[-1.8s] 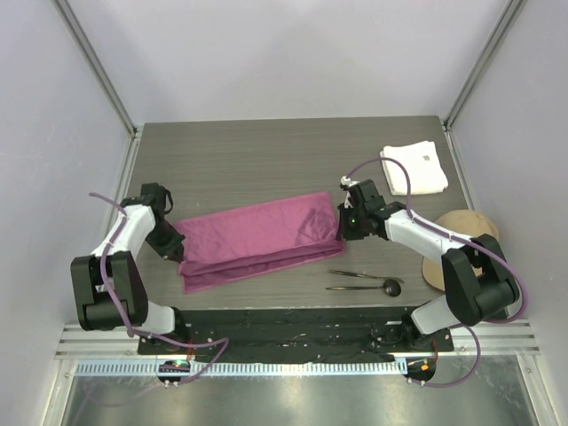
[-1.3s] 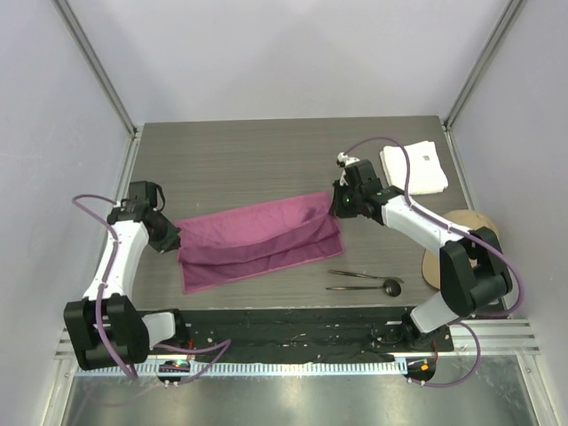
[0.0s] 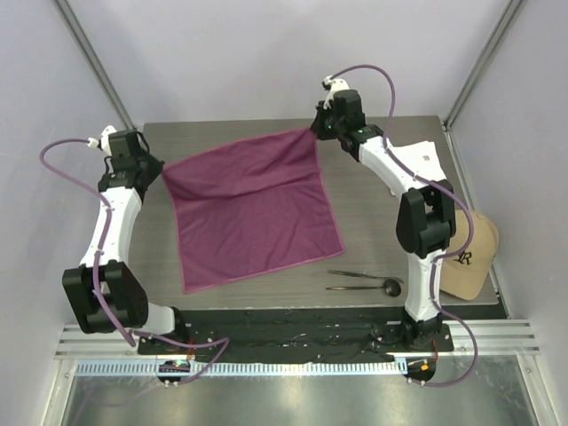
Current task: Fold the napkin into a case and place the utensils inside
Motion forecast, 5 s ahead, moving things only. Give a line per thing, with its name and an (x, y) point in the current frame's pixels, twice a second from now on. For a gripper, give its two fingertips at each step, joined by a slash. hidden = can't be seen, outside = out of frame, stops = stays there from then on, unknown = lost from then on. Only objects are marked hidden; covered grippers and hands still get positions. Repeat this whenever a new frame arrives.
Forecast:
magenta cloth napkin: (251, 211) (256, 230) (257, 238) stops
robot's left gripper: (157, 165)/(157, 165) (167, 203)/(167, 203) (176, 237)/(176, 237) (176, 254)/(176, 254) (173, 260)/(173, 260) (177, 267)/(177, 267) (180, 271)/(180, 271) (179, 274)/(179, 274) (174, 269)/(174, 269) stops
robot's right gripper: (313, 128)/(313, 128) (328, 170)/(328, 170) (339, 221)/(339, 221) (340, 221)/(340, 221) (342, 223)/(342, 223) (343, 225)/(343, 225) (343, 228)/(343, 228) (341, 232)/(341, 232) stops

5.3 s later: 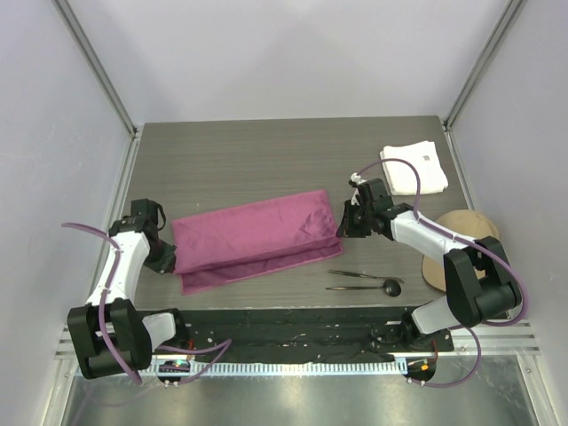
robot's left gripper: (171, 270)/(171, 270) (160, 280)/(172, 259) (193, 246)/(201, 235) (188, 267)/(191, 262) (170, 286)/(177, 271) (177, 291)/(181, 282) (178, 292)/(181, 287) (178, 286)/(178, 286) (180, 290)/(180, 290) (182, 294)/(182, 294) (165, 276)/(172, 262)
robot's right gripper: (339, 234)/(339, 234) (335, 236)/(345, 237) (323, 218)/(335, 219) (328, 238)/(328, 238) (294, 227)/(295, 227) (298, 228)/(298, 228) (300, 229)/(300, 229) (301, 229)/(301, 229) (300, 229)/(300, 229) (300, 229)/(300, 229) (306, 232)/(306, 232)

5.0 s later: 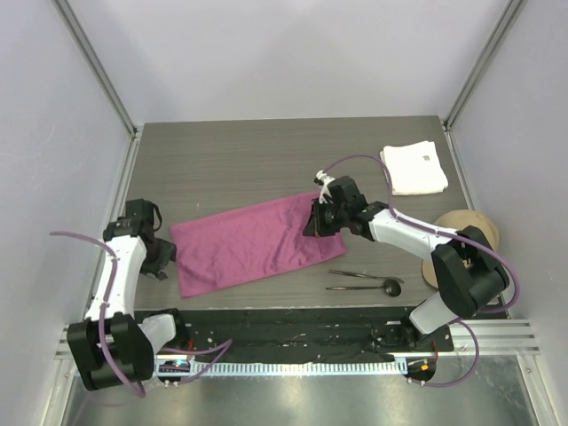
robot's left gripper: (165, 276)/(172, 261) (207, 228)/(208, 226) (197, 222)/(198, 222) (182, 223)/(182, 223) (180, 211)/(180, 210) (232, 209)/(232, 209) (238, 204)/(238, 204) (235, 198)/(239, 195) (236, 206)/(236, 205) (208, 212)/(208, 212) (170, 229)/(170, 228)
robot's right gripper: (306, 232)/(306, 232) (304, 202)/(305, 202) (306, 199)/(306, 199) (307, 197)/(307, 197) (306, 195)/(306, 195) (269, 192)/(272, 193) (262, 203)/(262, 203) (262, 200)/(262, 200) (262, 198)/(262, 198) (266, 195)/(266, 195) (269, 191)/(269, 191)

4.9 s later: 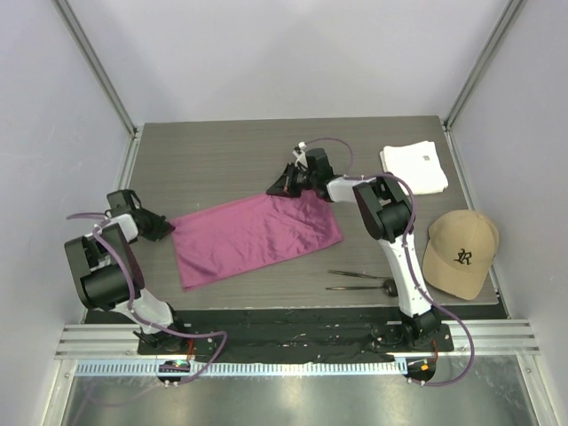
magenta cloth napkin: (255, 237) (256, 235) (257, 234) (257, 234) (260, 232) (262, 231) (266, 227) (268, 224) (261, 226) (246, 234) (240, 237)
robot's left gripper: (172, 228)/(173, 228) (197, 207)/(199, 205) (233, 230)/(235, 229) (235, 234)/(238, 234) (236, 232)/(238, 232) (254, 232)/(256, 231) (271, 216)/(272, 215) (283, 208)/(284, 207) (230, 205)/(232, 203) (212, 243)/(213, 242) (200, 243)/(201, 242)
robot's right gripper: (269, 192)/(269, 192) (278, 174)/(295, 176) (320, 195)/(339, 191) (318, 215)/(333, 210) (321, 211)/(325, 210) (322, 208)/(322, 208) (325, 194)/(325, 194) (321, 187)/(321, 187) (297, 186)/(297, 186) (255, 215)/(255, 215) (233, 220)/(233, 220)

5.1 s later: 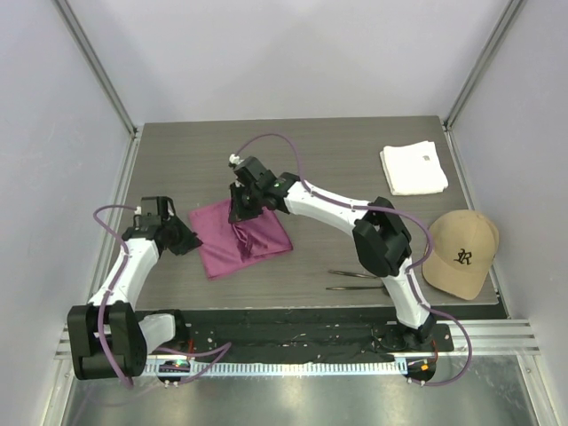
robot's left gripper: (199, 243)/(200, 242) (197, 247)/(198, 246) (195, 249)/(196, 248) (195, 252)/(196, 251) (195, 251)/(196, 250) (195, 250)/(196, 249) (191, 246)/(193, 244) (189, 239)/(193, 235) (174, 220)/(186, 206) (177, 227)/(189, 214) (184, 219)/(189, 213)
robot's right gripper: (231, 221)/(231, 221) (225, 226)/(225, 226) (218, 232)/(219, 232) (214, 235)/(214, 235) (209, 235)/(210, 235) (210, 238)/(210, 238) (204, 239)/(212, 239) (221, 227)/(233, 226) (260, 234)/(265, 234) (265, 242)/(267, 242) (269, 245)/(271, 245)

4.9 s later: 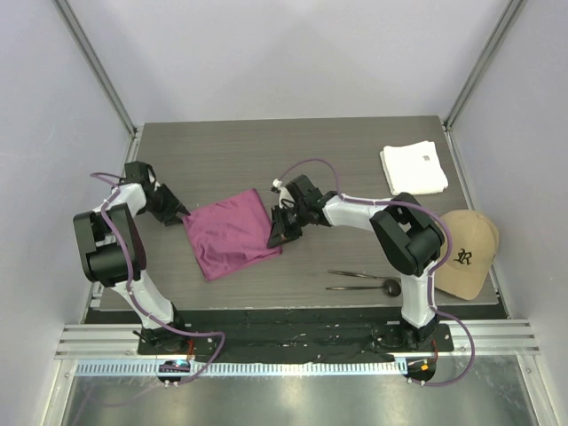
magenta cloth napkin: (233, 234) (234, 233) (234, 233) (234, 233) (234, 233) (234, 233) (235, 232) (249, 208) (251, 205) (258, 207) (264, 209)
robot's left gripper: (183, 220)/(189, 213) (196, 206)/(197, 205) (186, 210)/(200, 198) (184, 208)/(197, 200) (182, 216)/(197, 209) (190, 215)/(203, 207) (197, 212)/(208, 205) (196, 191)/(209, 182) (205, 202)/(208, 199) (219, 215)/(219, 215) (211, 229)/(220, 221)
robot's right gripper: (269, 246)/(270, 246) (276, 248)/(277, 248) (260, 201)/(272, 199) (261, 203)/(275, 200) (273, 222)/(284, 220) (262, 238)/(263, 237) (273, 242)/(273, 242) (282, 189)/(282, 189) (285, 183)/(294, 181) (295, 220)/(304, 219) (304, 226)/(319, 232)

